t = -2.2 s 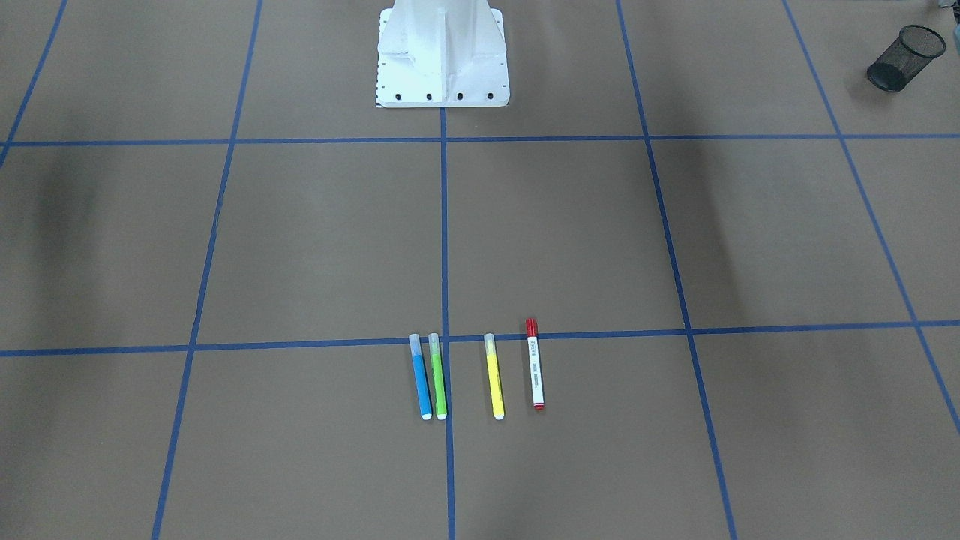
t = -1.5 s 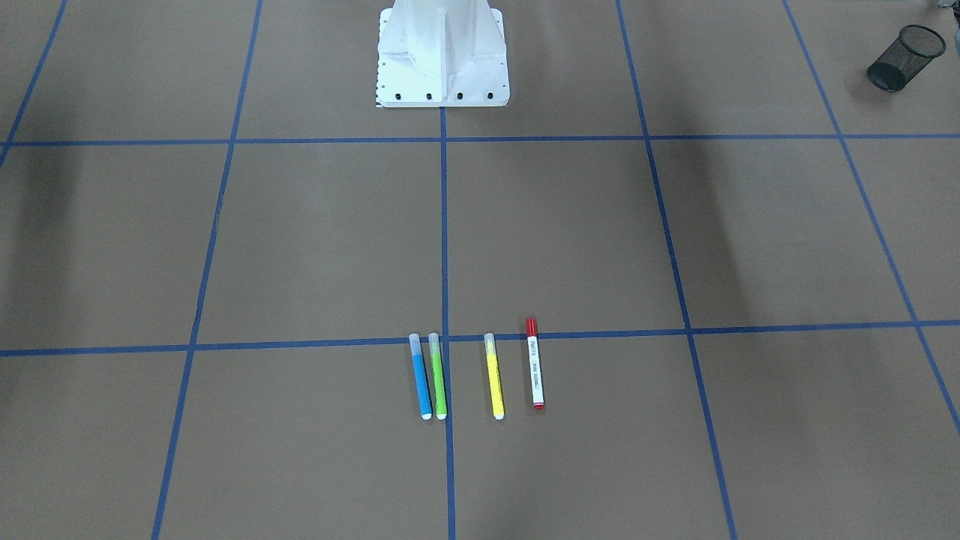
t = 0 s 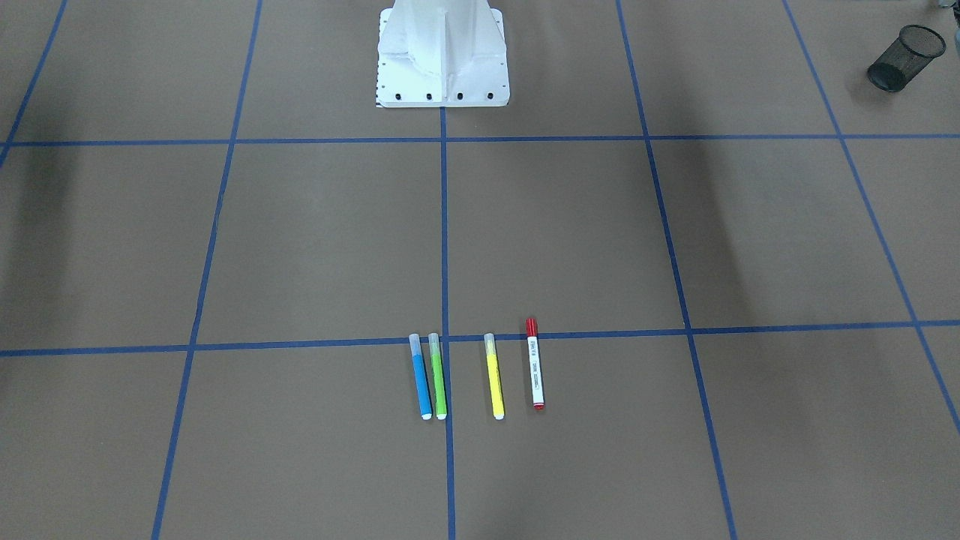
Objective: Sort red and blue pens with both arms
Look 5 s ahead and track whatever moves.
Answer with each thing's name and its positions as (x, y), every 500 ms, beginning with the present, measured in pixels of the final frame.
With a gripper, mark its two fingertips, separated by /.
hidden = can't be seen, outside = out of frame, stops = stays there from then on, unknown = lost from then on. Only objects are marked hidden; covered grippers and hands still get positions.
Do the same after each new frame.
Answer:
robot's right gripper: outside outside outside outside (111, 240)/(50, 252) (289, 252)/(230, 262) (365, 296)/(308, 303) (400, 339)/(348, 344) (423, 363)/(380, 366) (427, 362)/(388, 364) (427, 361)/(393, 364)

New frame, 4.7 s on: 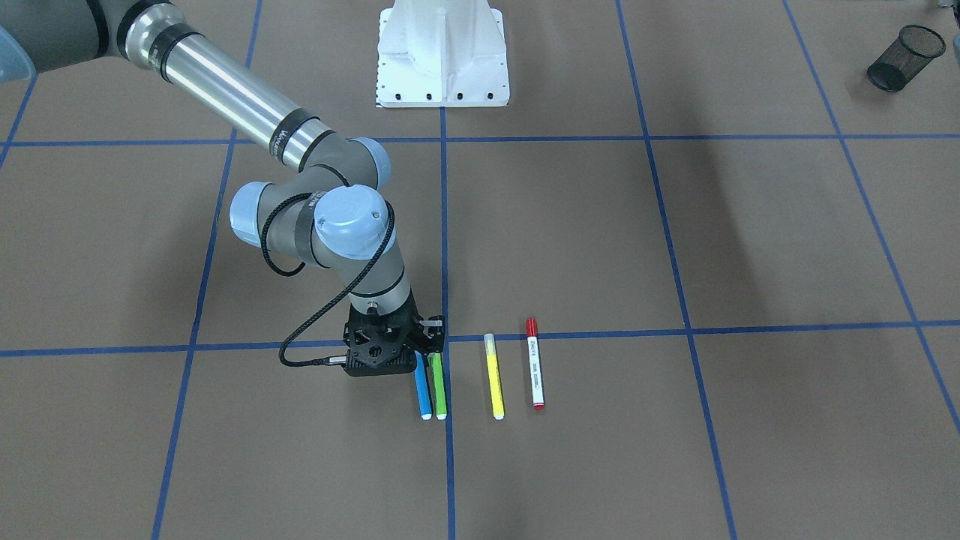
blue pen: (420, 376) (420, 376) (420, 376) (417, 377) (412, 379) (391, 383) (353, 376) (263, 336) (129, 300) (6, 273) hidden
robot's left gripper: outside outside outside outside outside outside outside (935, 277)/(879, 274) (820, 322)/(765, 323) (746, 357)/(688, 359) (686, 373)/(627, 373)
robot's right gripper: (427, 361)/(389, 364) (426, 361)/(395, 364) (427, 360)/(399, 364) (423, 361)/(400, 364) (416, 363)/(406, 364) (414, 369)/(404, 371) (374, 364)/(363, 365) (292, 329)/(280, 330) (177, 289)/(164, 288) (4, 245)/outside outside

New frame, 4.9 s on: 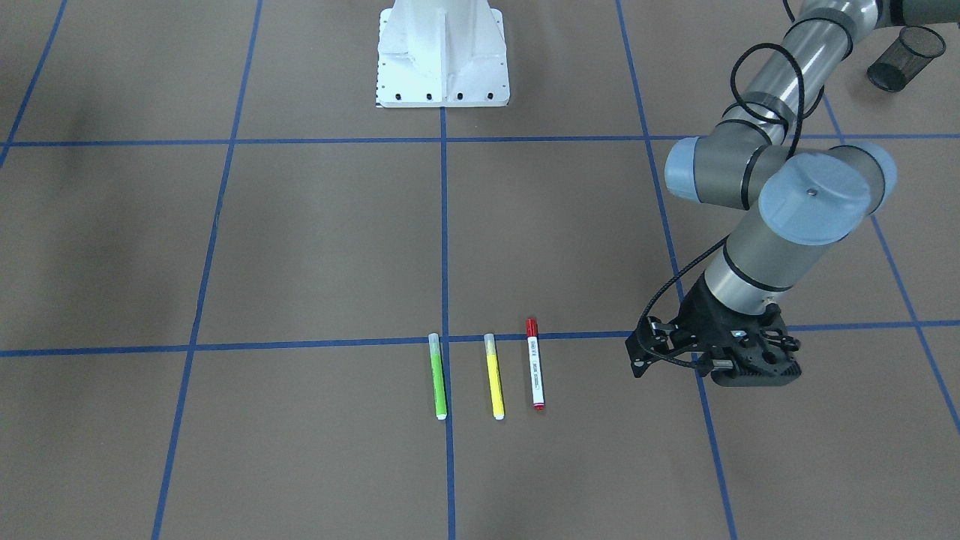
robot's left gripper: (696, 372)/(637, 373) (630, 373)/(570, 372) (609, 377)/(549, 378) (600, 381)/(540, 382) (597, 381)/(536, 382) (595, 380)/(534, 381) (597, 381)/(536, 382) stops

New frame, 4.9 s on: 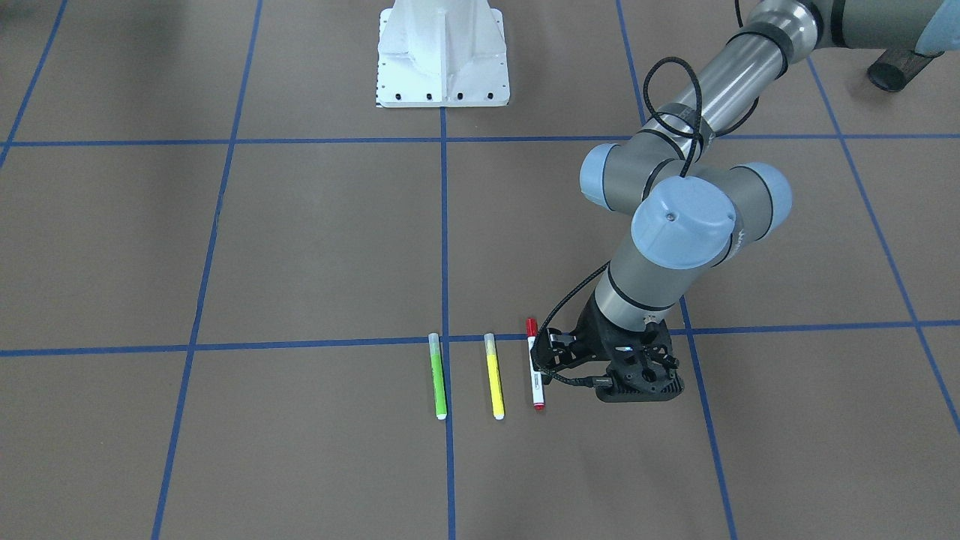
robot's left gripper: (603, 381)/(543, 382) (604, 381)/(543, 383) (605, 381)/(544, 383) (606, 381)/(545, 383) (606, 381)/(546, 384) (602, 378)/(543, 383) (580, 364)/(523, 369) (560, 354)/(510, 357) (554, 356)/(509, 359) (548, 360)/(510, 363) (536, 363)/(517, 365)

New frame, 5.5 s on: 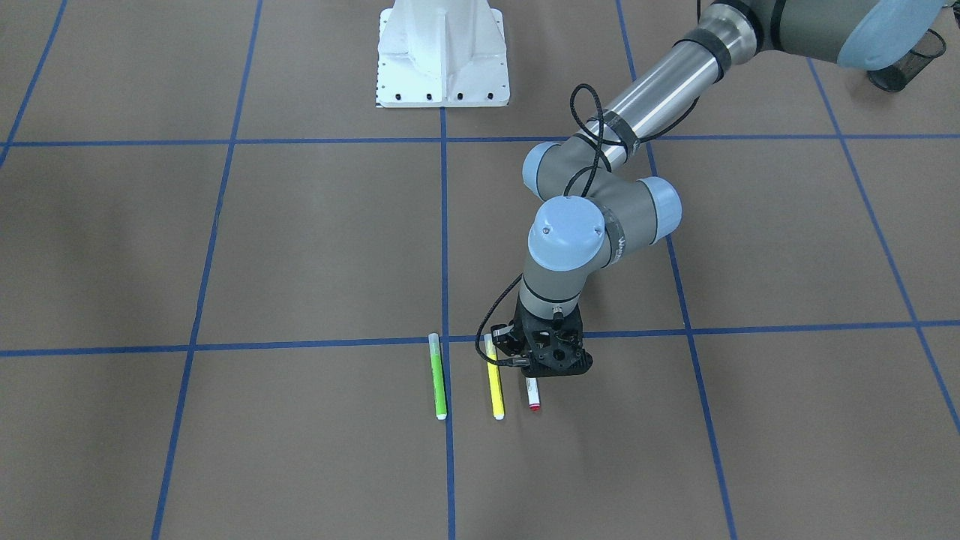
red and white pen: (531, 366) (539, 371) (548, 376) (556, 381) (715, 307) (875, 233) hidden hidden hidden hidden hidden
robot's left gripper: (531, 366)/(518, 367) (532, 366)/(518, 368) (527, 367)/(517, 367) (550, 376)/(540, 377) (670, 317)/(660, 317) (852, 227)/(842, 227) outside outside outside outside outside

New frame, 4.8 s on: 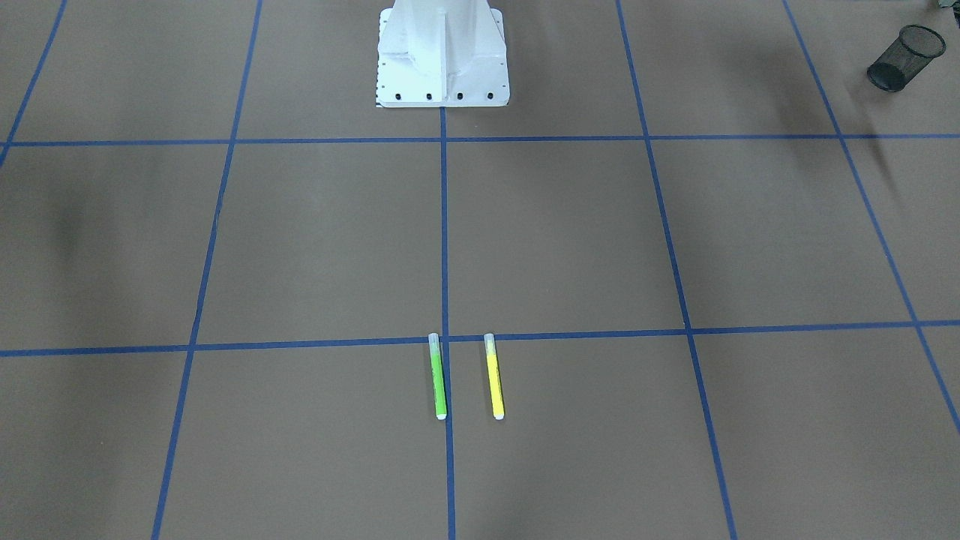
red and white pen: hidden hidden hidden (958, 23) (958, 14) (958, 16) (958, 20) (958, 23) (946, 34) (918, 54) (918, 54)
robot's left gripper: outside outside (953, 32)/(948, 33) (949, 31)/(944, 32) (950, 17)/(945, 17) (956, 18)/(951, 18) (951, 27)/(946, 27) (948, 30)/(943, 30) (952, 33)/(945, 33) outside/(936, 26) outside/(955, 55)

